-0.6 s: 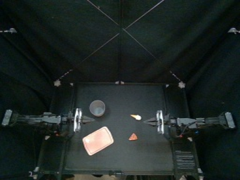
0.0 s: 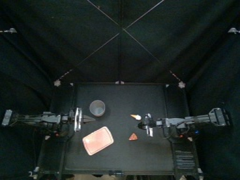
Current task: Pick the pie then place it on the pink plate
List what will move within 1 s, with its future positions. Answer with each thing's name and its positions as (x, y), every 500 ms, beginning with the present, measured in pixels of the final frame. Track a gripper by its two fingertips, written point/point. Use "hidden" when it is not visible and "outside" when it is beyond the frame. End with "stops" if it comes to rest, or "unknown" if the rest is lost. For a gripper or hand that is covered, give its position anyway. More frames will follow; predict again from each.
right gripper: (138, 125)/(138, 127) (134, 124)/(134, 135) (127, 133)/(129, 141)

